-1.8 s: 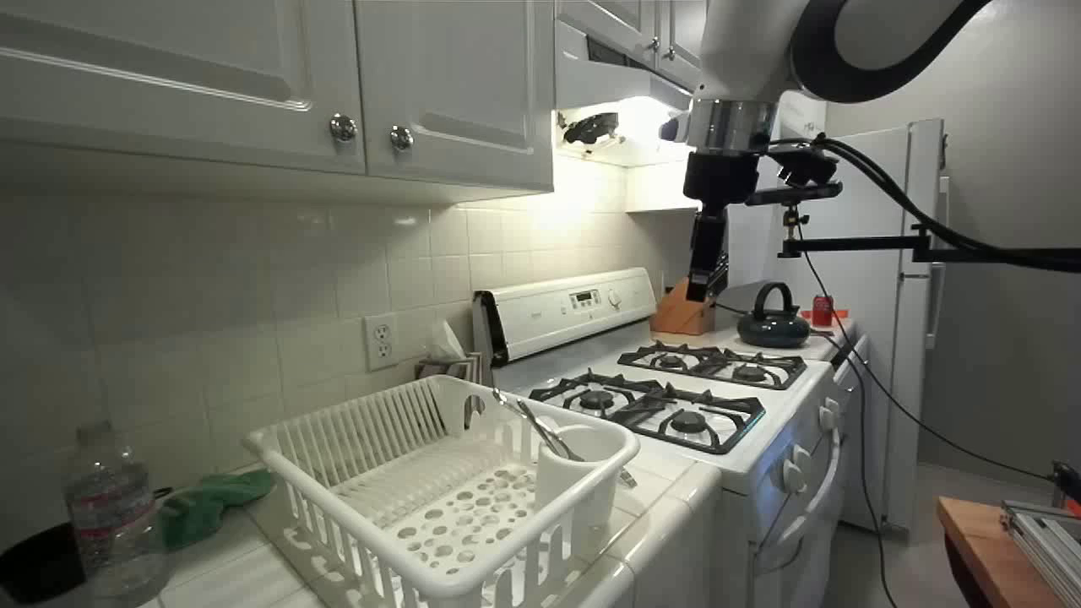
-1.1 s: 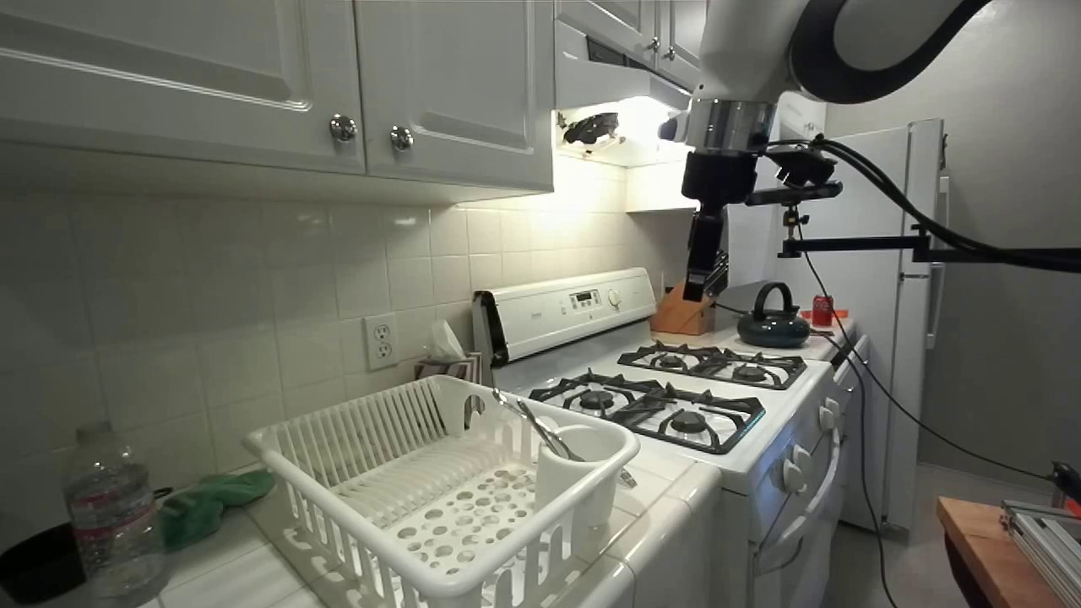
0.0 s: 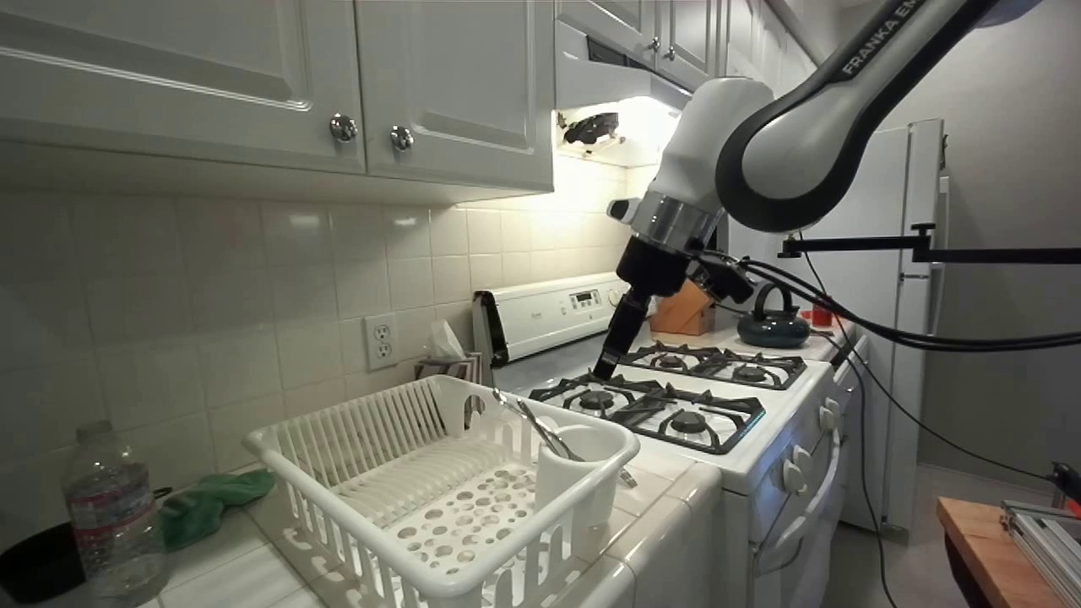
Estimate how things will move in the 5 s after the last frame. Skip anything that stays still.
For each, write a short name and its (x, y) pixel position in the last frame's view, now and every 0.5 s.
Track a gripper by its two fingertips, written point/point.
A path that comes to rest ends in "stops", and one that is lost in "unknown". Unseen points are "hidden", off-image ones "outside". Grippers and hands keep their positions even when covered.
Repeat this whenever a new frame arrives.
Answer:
gripper: (608, 355)/(600, 378) (580, 370)/(568, 395) (559, 384)/(545, 413) (548, 394)/(531, 423) (540, 403)/(520, 433) (541, 413)/(521, 444) (525, 424)/(508, 450) (514, 434)/(508, 442) (510, 430)/(508, 432) (511, 421)/(501, 433) (520, 408)/(497, 438)

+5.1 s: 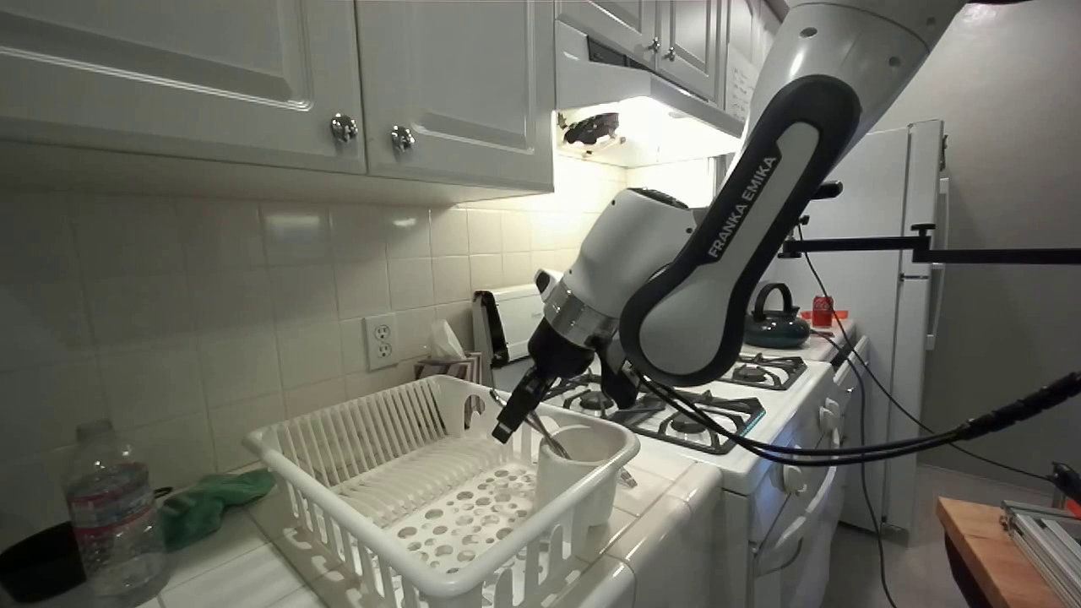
curved metal spoon: (534, 424) (534, 424) (534, 424) (534, 427) (534, 427) (535, 420) (531, 392) (527, 368) (527, 368) (528, 378) (538, 388)
gripper: (523, 406)/(499, 438) (541, 405)/(517, 437) (534, 423)/(521, 442) (533, 426)/(522, 442) (530, 431)/(526, 437) (531, 425)/(526, 431) (520, 385)/(515, 389) (517, 357)/(510, 360) (515, 357)/(508, 360) (514, 363)/(508, 367) (523, 374)/(518, 378)

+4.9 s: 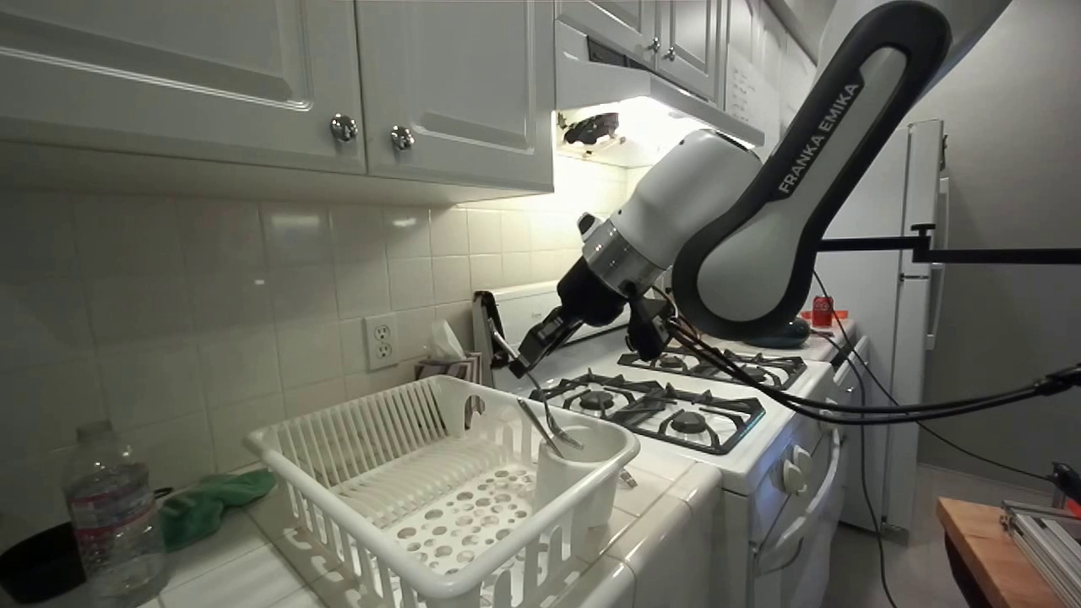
curved metal spoon: (534, 385) (550, 398) (556, 403) (556, 410) (547, 428) (546, 431) (546, 431) (544, 431) (543, 431) (542, 429) (539, 421)
gripper: (520, 368)/(514, 372) (537, 388)/(531, 392) (548, 393)/(543, 398) (550, 399)/(545, 405) (559, 389)/(541, 411) (569, 397)/(546, 428) (557, 403)/(534, 435) (546, 409)/(525, 440) (533, 426)/(524, 439) (529, 428)/(523, 435) (525, 419)/(520, 425)

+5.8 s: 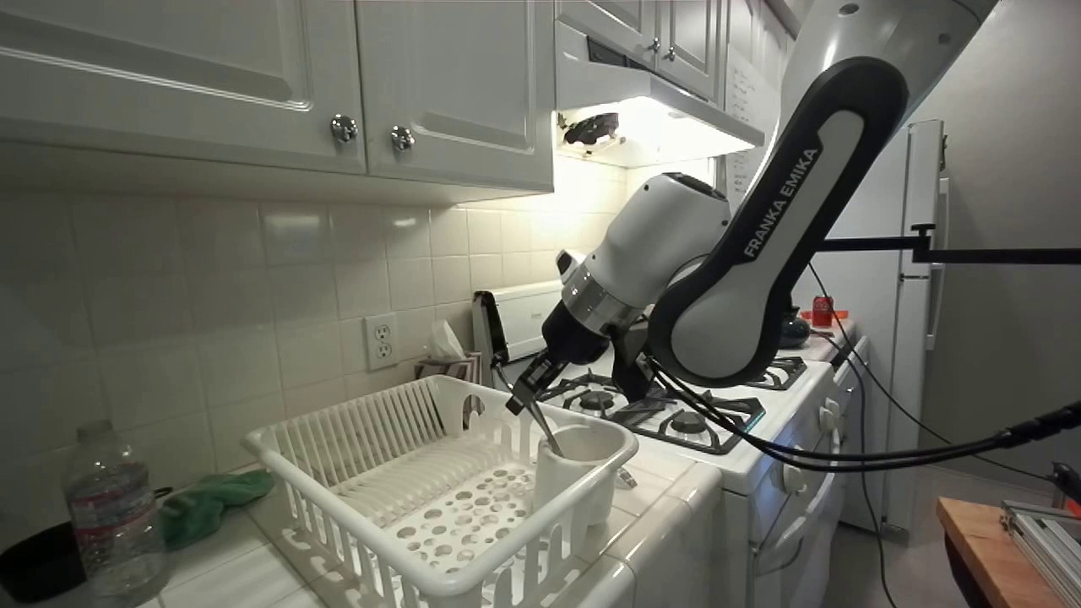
curved metal spoon: (534, 409) (543, 418) (547, 427) (549, 427) (546, 426) (546, 427) (546, 427) (546, 427) (545, 427) (544, 427) (542, 415)
gripper: (517, 404)/(511, 410) (531, 411)/(526, 418) (549, 410)/(533, 431) (544, 421)/(538, 429) (545, 418)/(538, 430) (554, 405)/(533, 435) (553, 404)/(528, 439) (550, 416)/(530, 444) (535, 429)/(529, 439) (535, 429)/(530, 436) (534, 414)/(529, 420)

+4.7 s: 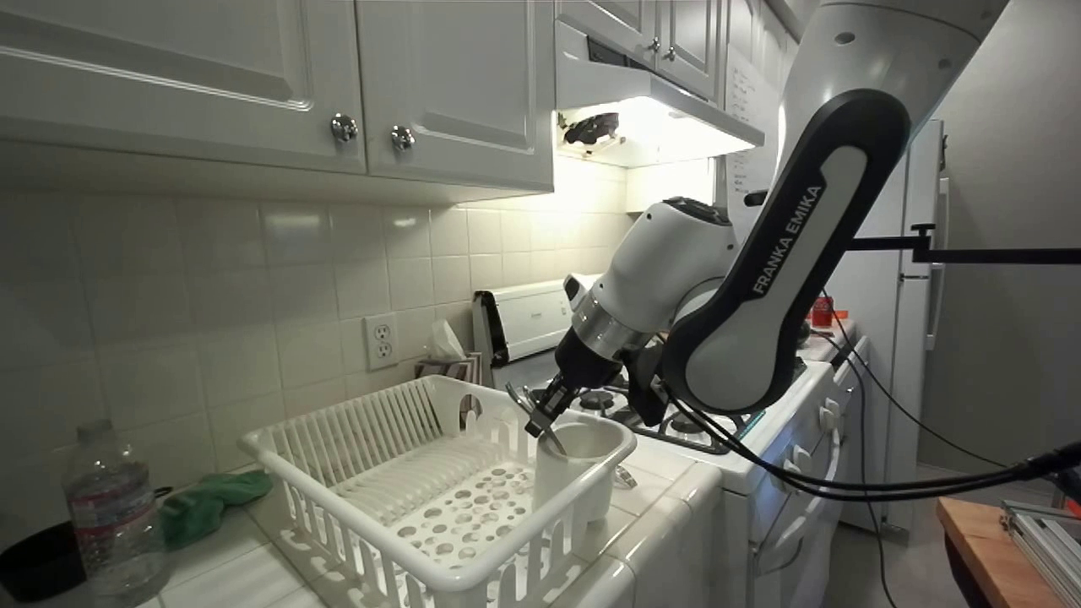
curved metal spoon: (544, 427) (539, 408) (538, 399) (544, 409) (552, 422) stops
flat-handled metal utensil: (552, 436) (549, 419) (546, 409) (549, 419) (554, 434) stops
gripper: (536, 426)/(530, 433) (532, 407)/(527, 413) (529, 396)/(523, 402) (535, 400)/(526, 410) (550, 412)/(541, 424) (559, 393)/(537, 420) (560, 399)/(537, 429) (559, 400)/(533, 437) (546, 416)/(531, 438) (537, 426)/(532, 434) (541, 421)/(536, 428)

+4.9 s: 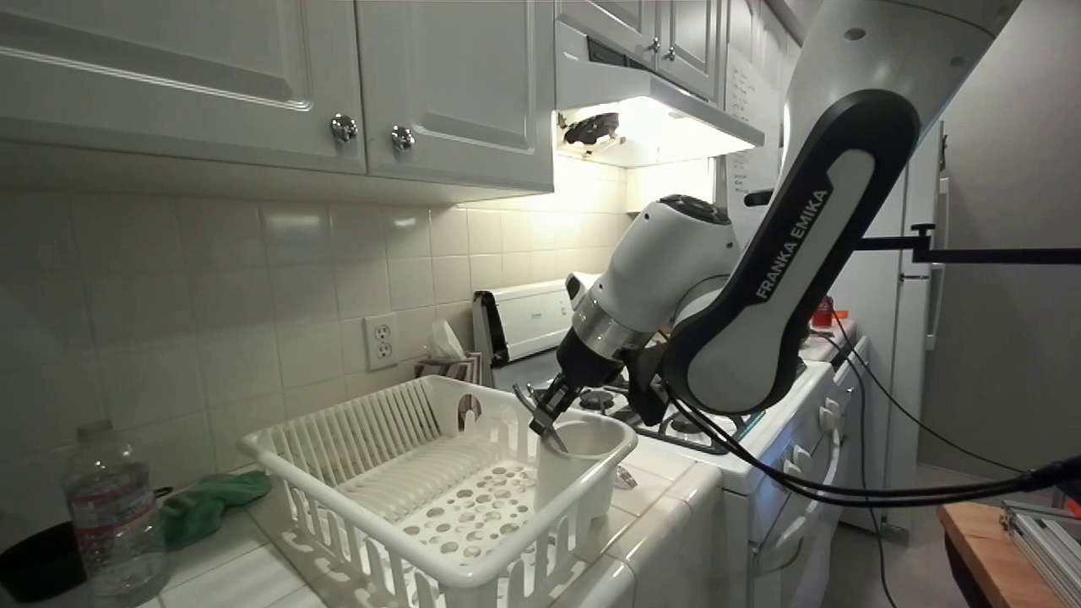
curved metal spoon: (547, 427) (549, 411) (542, 397) (544, 399) (550, 413) (553, 424) stops
flat-handled metal utensil: (552, 434) (555, 420) (549, 407) (551, 410) (556, 425) stops
gripper: (540, 423)/(535, 430) (541, 405)/(534, 411) (532, 388)/(526, 393) (532, 389)/(525, 394) (548, 412)/(542, 418) (559, 419)/(548, 430) (558, 422)/(550, 432) (557, 401)/(531, 428) (548, 411)/(523, 438) (551, 410)/(521, 444) (539, 421)/(523, 438)

